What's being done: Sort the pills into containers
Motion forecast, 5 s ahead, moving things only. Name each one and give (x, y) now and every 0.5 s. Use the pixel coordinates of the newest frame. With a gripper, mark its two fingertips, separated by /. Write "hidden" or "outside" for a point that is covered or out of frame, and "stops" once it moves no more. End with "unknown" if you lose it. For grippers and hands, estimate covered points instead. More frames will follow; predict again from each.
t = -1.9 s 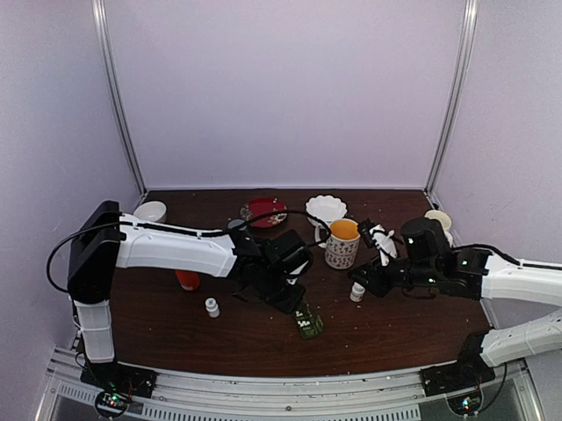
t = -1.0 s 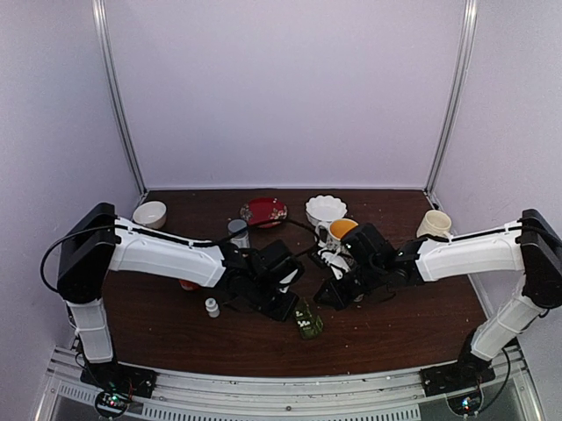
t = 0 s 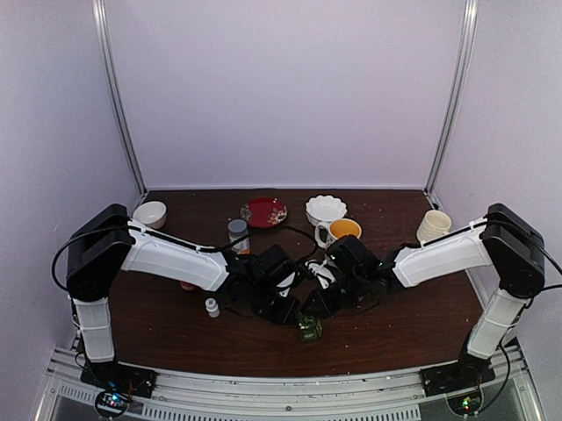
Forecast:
green pill organizer: (308, 325) (308, 325) (308, 325) (308, 325) (308, 325) (308, 325) (308, 325) (306, 328) (306, 344) stops
left gripper: (293, 325)/(297, 319) (289, 322)/(292, 317) (286, 317)/(289, 313) (286, 312)/(289, 308) (285, 307)/(288, 302) (299, 297)/(300, 293) (299, 305)/(301, 302) (298, 314)/(300, 310) (296, 311)/(299, 308) (297, 315)/(299, 312) (299, 327)/(301, 323)
right gripper: (300, 312)/(304, 309) (299, 309)/(302, 306) (298, 308)/(302, 305) (299, 308)/(302, 305) (299, 308)/(303, 305) (299, 308)/(303, 305) (299, 308)/(303, 305) (304, 313)/(307, 310) (307, 317)/(310, 313) (310, 313)/(312, 309) (308, 327)/(311, 324)

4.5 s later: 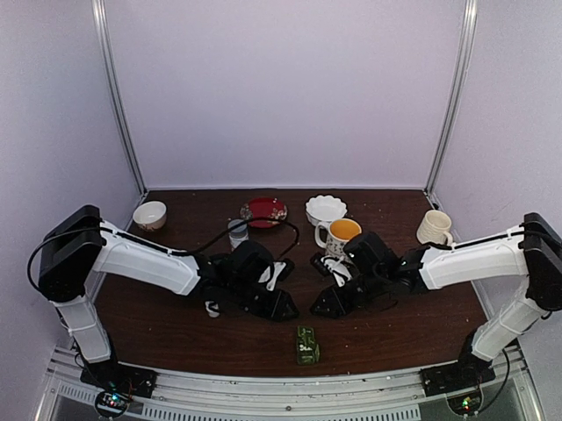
left gripper: (297, 316)/(299, 312) (299, 327)/(301, 324) (298, 337)/(301, 333) (298, 339)/(300, 335) (298, 338)/(301, 334) (301, 335)/(304, 332) (305, 339)/(307, 335) (303, 343)/(305, 340) (295, 339)/(298, 336) (286, 338)/(289, 334) (286, 355)/(290, 351)
right gripper: (310, 312)/(313, 309) (308, 328)/(310, 325) (305, 334)/(308, 330) (307, 334)/(309, 331) (319, 344)/(321, 339) (315, 348)/(317, 344) (310, 349)/(313, 344) (307, 347)/(309, 342) (305, 346)/(307, 341) stops

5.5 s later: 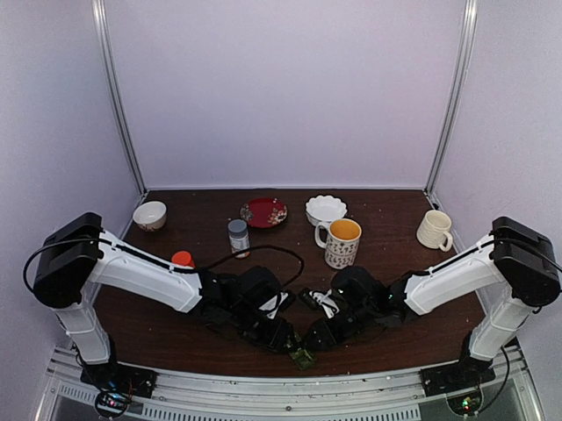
left gripper: (291, 353)/(297, 347) (289, 355)/(296, 348) (285, 349)/(295, 342) (281, 343)/(293, 336) (280, 349)/(289, 342) (280, 349)/(289, 342) (280, 349)/(289, 342) (281, 337)/(290, 330) (268, 322)/(275, 310) (226, 309)/(232, 294) (199, 309)/(207, 290)
right gripper: (301, 346)/(304, 341) (301, 346)/(304, 341) (300, 345)/(302, 341) (299, 345)/(301, 340) (299, 345)/(301, 340) (299, 345)/(301, 340) (299, 345)/(301, 340) (301, 332)/(304, 327) (311, 322)/(312, 317) (309, 344)/(300, 330) (316, 370)/(298, 348)

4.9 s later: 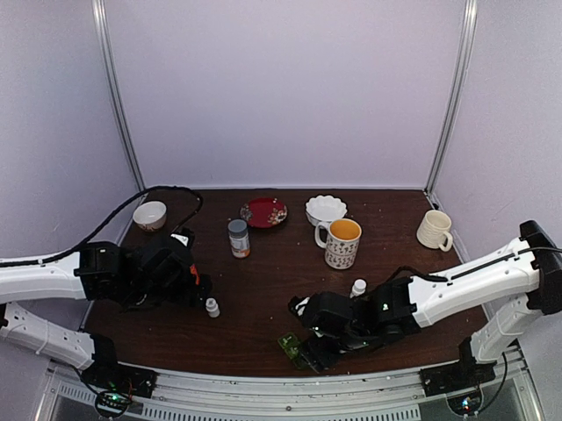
green pill organizer: (296, 350) (295, 347) (296, 329) (301, 306) stops
orange pill bottle: (185, 271) (185, 271) (185, 271) (185, 271) (185, 271) (185, 271) (185, 271) (185, 271) (186, 271) (190, 250) (228, 239)
left gripper: (201, 308)/(209, 290) (193, 311)/(200, 290) (182, 307)/(189, 285) (175, 292)/(181, 271) (177, 274)/(188, 262) (180, 264)/(199, 265) (176, 266)/(192, 269) (175, 266)/(191, 269) (175, 266)/(191, 268) (184, 242)/(184, 236) (211, 226)/(209, 219)
right gripper: (316, 372)/(299, 349) (316, 366)/(298, 343) (317, 345)/(299, 322) (317, 315)/(301, 294) (317, 297)/(302, 279) (317, 281)/(304, 264) (314, 285)/(302, 268) (313, 281)/(301, 264) (313, 280)/(301, 263) (310, 269)/(317, 261) (301, 260)/(317, 240)

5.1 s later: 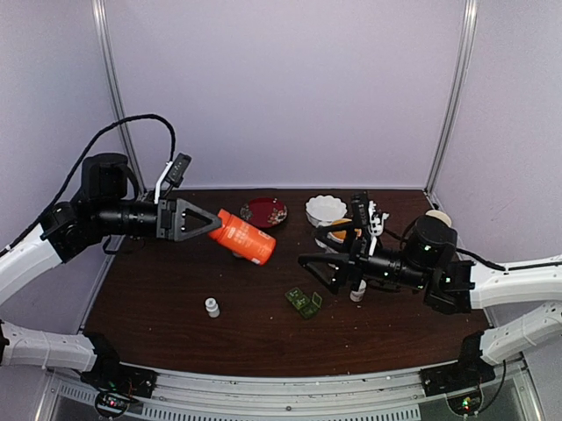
orange pill bottle: (242, 238) (254, 236) (258, 232) (259, 227) (259, 238) (255, 246) (253, 242) (252, 242) (252, 239) (253, 239) (252, 244)
left gripper: (220, 223)/(220, 218) (229, 221)/(228, 216) (231, 217)/(230, 213) (230, 216)/(230, 211) (231, 231)/(232, 224) (234, 230)/(230, 227) (231, 228)/(229, 224) (233, 227)/(230, 223) (234, 223)/(231, 220) (234, 223)/(232, 218) (220, 216)/(220, 207)
right gripper: (299, 259)/(314, 232) (282, 259)/(299, 235) (274, 255)/(292, 235) (273, 252)/(294, 230) (275, 262)/(291, 231) (271, 270)/(288, 238) (269, 266)/(286, 237) (267, 267)/(286, 238) (267, 265)/(286, 236) (267, 265)/(284, 234) (267, 270)/(282, 238)

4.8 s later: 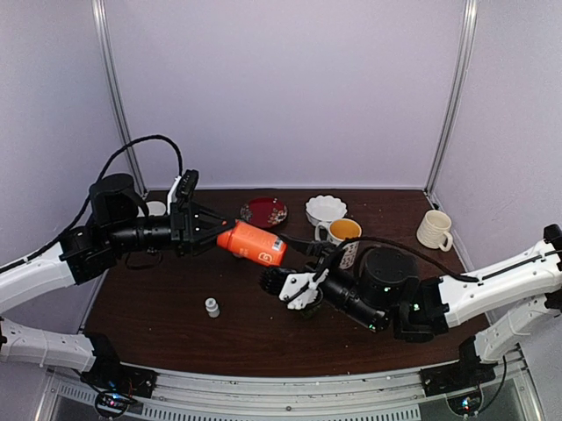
orange pill bottle: (252, 243) (253, 246) (247, 276) (239, 285) (236, 284) (246, 273) (257, 259) (267, 248) (272, 251) (263, 264) (253, 277)
left gripper: (234, 226)/(233, 219) (193, 195)/(194, 184) (191, 277)/(201, 221) (202, 305)/(211, 251) (208, 301)/(215, 261) (217, 286)/(222, 250) (232, 256)/(233, 236) (232, 217)/(227, 209) (210, 254)/(213, 207) (211, 284)/(218, 226) (219, 300)/(227, 243)
right gripper: (266, 268)/(280, 236) (268, 274)/(286, 241) (268, 297)/(284, 264) (262, 303)/(277, 271) (259, 301)/(273, 270) (267, 293)/(279, 258) (277, 282)/(287, 245) (283, 271)/(295, 238) (287, 277)/(302, 245) (281, 290)/(295, 258) (273, 303)/(286, 269)

